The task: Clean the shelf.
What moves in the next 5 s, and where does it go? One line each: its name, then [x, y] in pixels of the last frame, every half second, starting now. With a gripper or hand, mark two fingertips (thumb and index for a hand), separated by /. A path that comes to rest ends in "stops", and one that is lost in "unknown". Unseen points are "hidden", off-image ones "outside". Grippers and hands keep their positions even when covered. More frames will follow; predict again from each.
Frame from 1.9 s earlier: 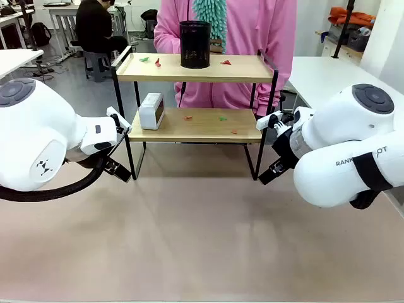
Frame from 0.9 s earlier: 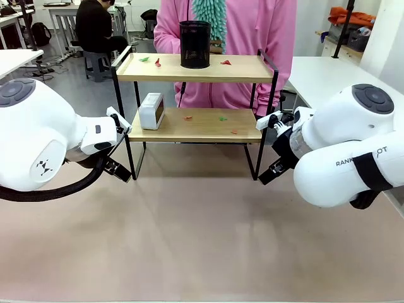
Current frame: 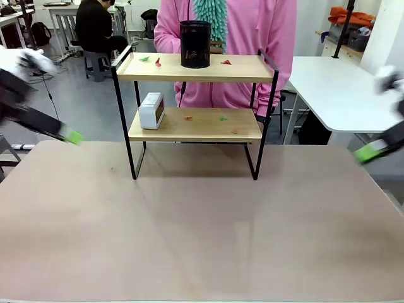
turquoise microfiber duster: [210, 14] [177, 17] [144, 21] [112, 42] [85, 63] [82, 64] [80, 64] stops
hand on the left: [208, 37]/[222, 43] [189, 38]/[198, 46] [170, 38]/[174, 49] [140, 42]/[139, 57] [113, 46]/[108, 65] [110, 47]/[106, 66] stops
robot's left gripper: [78, 143]/[67, 140] outside outside outside outside outside outside outside [19, 49]/[27, 87] [45, 51]/[53, 89] [53, 62]/[58, 86]
robot's right gripper: [363, 164]/[362, 156] outside outside stops

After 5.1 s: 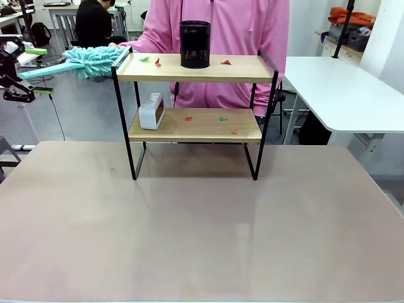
turquoise microfiber duster: [78, 62] [77, 62] [77, 62] [66, 78] [49, 105] [32, 131] [23, 142] [22, 141] [22, 141] [16, 94] [22, 16]
black mesh pen holder: [195, 44] [195, 44] [195, 44] [195, 44] [195, 44] [195, 44] [195, 44] [195, 35] [192, 20] [186, 21] [184, 23]
hand on the left: [109, 45]/[105, 66] [110, 55]/[104, 72] [111, 64]/[104, 78] outside outside outside outside [211, 28]/[178, 10] [203, 19]/[189, 13] [192, 12]/[181, 7] [191, 14]/[180, 10]
robot's left gripper: [56, 68]/[58, 81] [57, 73]/[58, 74] [57, 70]/[58, 76] [13, 51]/[15, 56] outside outside outside outside outside outside outside

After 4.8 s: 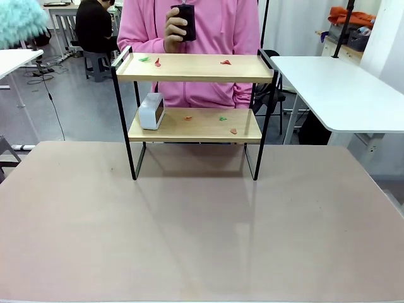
turquoise microfiber duster: [8, 23] [44, 6] [49, 15] [56, 24] [70, 37] [89, 41] [107, 45] [124, 50] [144, 56] [176, 59] [188, 61]
black mesh pen holder: [183, 23] [186, 23] [207, 22] [225, 20] [230, 21] stops
red paper scrap: [158, 62] [158, 62] [158, 62] [158, 62] [158, 62] [158, 62] [158, 62] [161, 63] [173, 64] [207, 66] [223, 69]
red paper scrap: [226, 62] [226, 62] [226, 62] [226, 62] [226, 62] [226, 62] [226, 62] [226, 62] [226, 62] [227, 62] [235, 63]
hand on the left: [189, 14]/[179, 10] [193, 14]/[183, 10] [211, 12]/[205, 9] [228, 12]/[224, 9] [234, 14]/[230, 11] stops
robot's left gripper: outside outside outside [26, 38]/[24, 40] [53, 48]/[48, 50] [85, 50]/[80, 51] [101, 65]/[96, 66] [109, 76]/[103, 77] [133, 80]/[128, 80] [162, 80]/[157, 81] [168, 85]/[163, 85]

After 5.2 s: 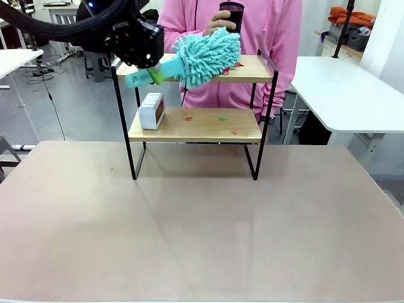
turquoise microfiber duster: [188, 62] [171, 86] [148, 75] [80, 34] [36, 31] [28, 62] [20, 93] [23, 95] [23, 95] [23, 95] [13, 56]
black mesh pen holder: [231, 23] [231, 23] [230, 24] [228, 24] [221, 29] [210, 36] [199, 44] stops
white rectangular clock: [151, 111] [151, 111] [151, 111] [151, 111] [151, 111] [151, 111] [151, 111] [151, 111] [159, 95] [185, 22] [192, 9]
green paper scrap: [232, 68] [215, 165] [210, 190] stops
red paper scrap: [226, 71] [256, 182] [267, 206] stops
red paper scrap: [239, 64] [256, 167] [257, 185] stops
hand on the left: [234, 15]/[230, 13] [234, 15]/[230, 13] [233, 16]/[229, 14] [232, 17]/[227, 15] [228, 23]/[217, 20] [222, 33]/[202, 26] [216, 42]/[186, 32] [174, 81]/[160, 88] [169, 87]/[150, 88] [193, 25]/[172, 27] [201, 14]/[182, 14]
robot's left gripper: [161, 82]/[157, 82] [114, 91]/[114, 91] [71, 73]/[74, 75] [14, 34]/[15, 38] outside [20, 117]/[16, 121] outside outside outside outside outside

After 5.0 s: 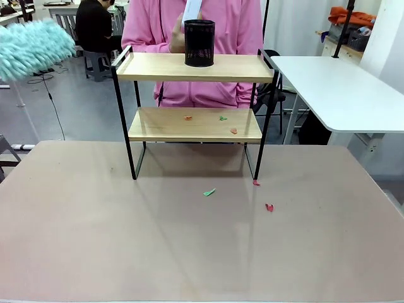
turquoise microfiber duster: [13, 56] [25, 68] [58, 130] [84, 139] [111, 140] [135, 137] [138, 125] [142, 120] [151, 119] [162, 118] [177, 120]
white rectangular clock: [192, 9] [191, 10] [201, 9] [215, 8] [221, 8] [221, 8] [223, 9] [223, 9] [225, 9] [228, 10] [232, 11]
orange paper scrap: [187, 118] [187, 118] [187, 118] hidden hidden hidden [187, 118] [187, 118] [187, 118] [187, 118] [200, 119]
hand on the left: [201, 14]/[182, 14] [200, 13]/[180, 16] [210, 11]/[190, 11] [223, 11]/[204, 10] [229, 11]/[209, 10] [231, 11]/[210, 11] [232, 11]/[212, 10] [232, 11]/[213, 10] [233, 12]/[214, 10] [235, 15]/[217, 11] [239, 16]/[221, 11]
robot's left gripper: outside outside outside [34, 171]/[32, 171] [65, 169]/[62, 169] [113, 160]/[109, 160] [122, 150]/[117, 151] [127, 146]/[122, 147] [143, 139]/[139, 140] [155, 145]/[151, 145] [167, 147]/[163, 146]

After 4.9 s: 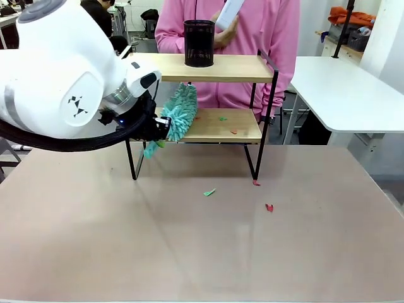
turquoise microfiber duster: [173, 119] [191, 123] [199, 129] [185, 141] [173, 148] [150, 149] [64, 76] [21, 81] [17, 84] stops
white rectangular clock: [231, 11] [236, 12] [240, 12] [246, 12] [249, 13] [242, 12] [234, 11] [233, 11] [234, 11] [227, 14] [191, 85]
orange paper scrap: [196, 118] [217, 122] [233, 133] [247, 174] [256, 199] stops
green paper scrap: [223, 119] [229, 121] [235, 128] [244, 158] [249, 175] stops
orange paper scrap: [234, 131] [234, 131] [234, 141] [234, 187] [234, 215] stops
hand on the left: [238, 15]/[220, 11] [242, 17]/[224, 12] [246, 18]/[228, 12] [252, 19]/[234, 12] [254, 19]/[237, 12] [247, 18]/[230, 11] [241, 17]/[224, 10] [240, 17]/[223, 11] [242, 18]/[224, 11] [232, 21]/[211, 18] [192, 78]/[177, 87]
robot's left gripper: [163, 146]/[159, 146] [182, 149]/[178, 149] [177, 153]/[174, 152] [155, 165]/[153, 163] [125, 165]/[124, 164] [92, 173]/[92, 171] outside outside outside outside outside

